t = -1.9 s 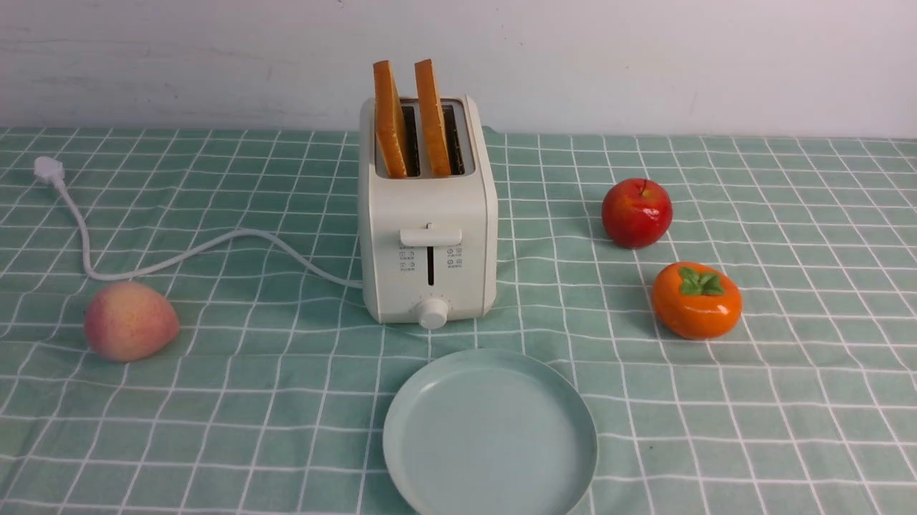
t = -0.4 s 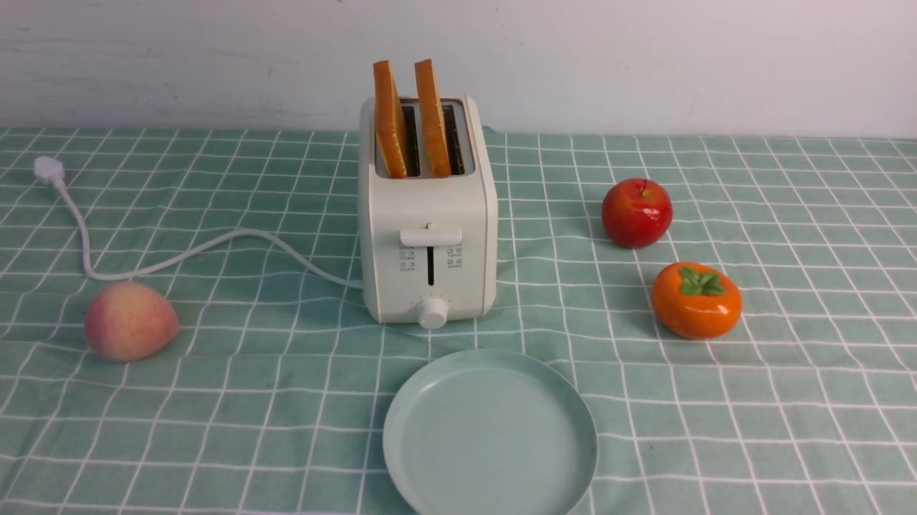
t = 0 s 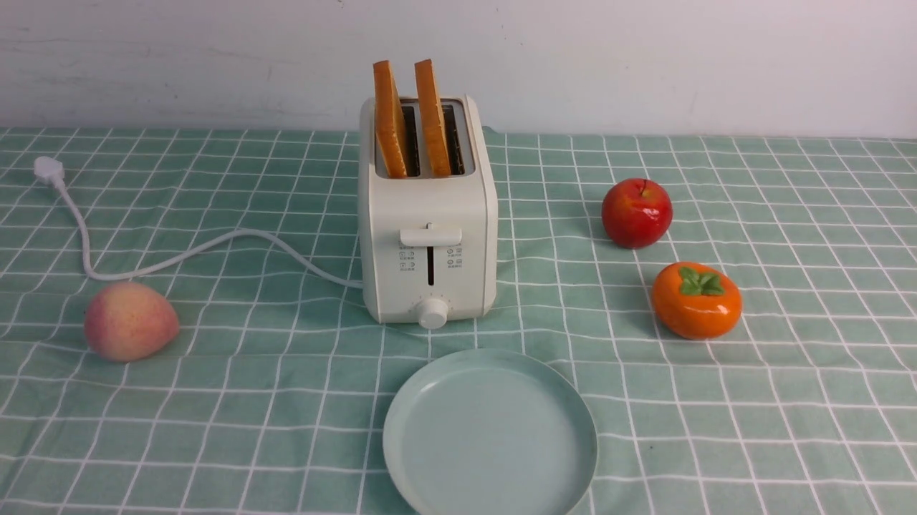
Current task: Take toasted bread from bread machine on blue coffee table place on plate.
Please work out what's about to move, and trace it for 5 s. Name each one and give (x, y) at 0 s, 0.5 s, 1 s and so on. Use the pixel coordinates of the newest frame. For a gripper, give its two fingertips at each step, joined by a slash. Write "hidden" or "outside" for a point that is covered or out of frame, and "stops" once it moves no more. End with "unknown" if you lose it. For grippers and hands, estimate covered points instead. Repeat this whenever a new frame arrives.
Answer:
robot's left gripper: outside outside outside outside outside outside outside outside outside outside (45, 355)/(86, 340)
robot's right gripper: outside outside outside outside outside outside outside outside outside outside (541, 120)/(573, 117)

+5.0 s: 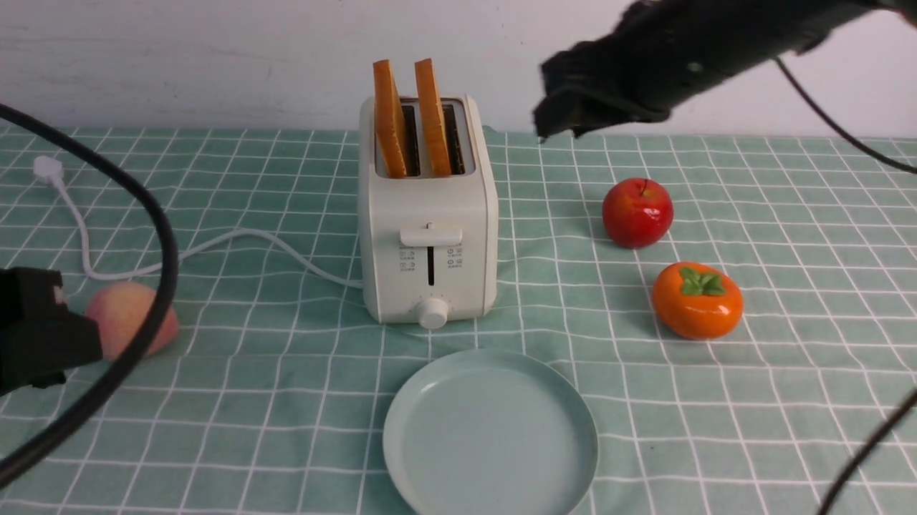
toasted bread slice: (433, 126) (433, 126) (433, 126) (506, 9) (661, 206) (507, 342) (473, 422) (491, 439) stops
robot's left gripper: (45, 355)/(86, 340) (82, 378)/(121, 365) (122, 386)/(161, 379) (121, 391)/(160, 384) (120, 402)/(158, 395) (122, 405)/(161, 398) (137, 341)/(174, 333) (219, 108)/(262, 92) (351, 83)/(404, 79) (371, 115)/(406, 114) (329, 31)/(341, 29)
robot's right gripper: (541, 120)/(573, 117) (394, 103)/(445, 94) (405, 124)/(440, 117) outside (671, 161)/(687, 163) (477, 347)/(487, 352) (497, 368)/(545, 370) (696, 319)/(752, 311) (802, 364)/(867, 348) (819, 374)/(870, 359) (839, 379)/(873, 368)

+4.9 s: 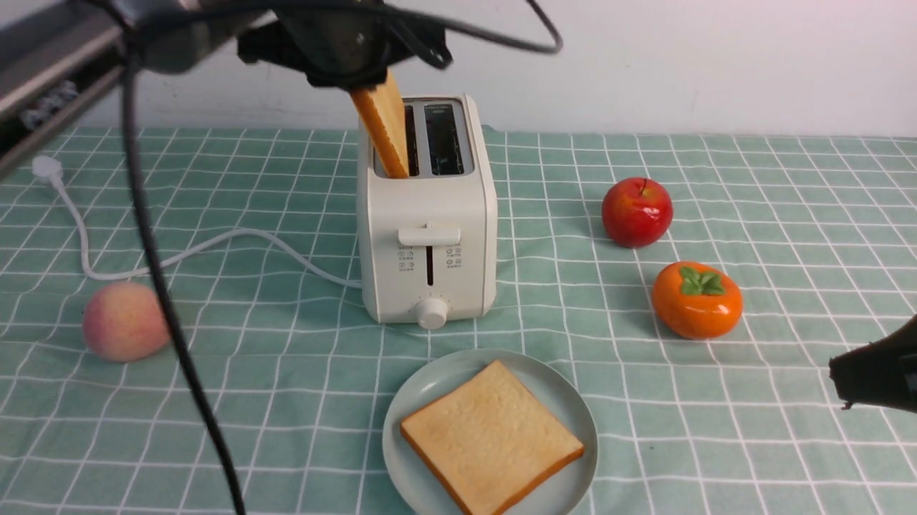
toasted bread slice: (380, 113) (397, 169) (521, 379) (489, 416) stops
robot's left gripper: (357, 75)/(368, 74) (361, 142)/(373, 140) (476, 362)/(486, 355) (320, 347)/(389, 320) (328, 289)/(333, 288) outside outside outside outside outside outside
robot's right gripper: (833, 379)/(869, 368) (859, 387)/(891, 376) (856, 386)/(888, 374) (888, 384)/outside outside outside outside stops

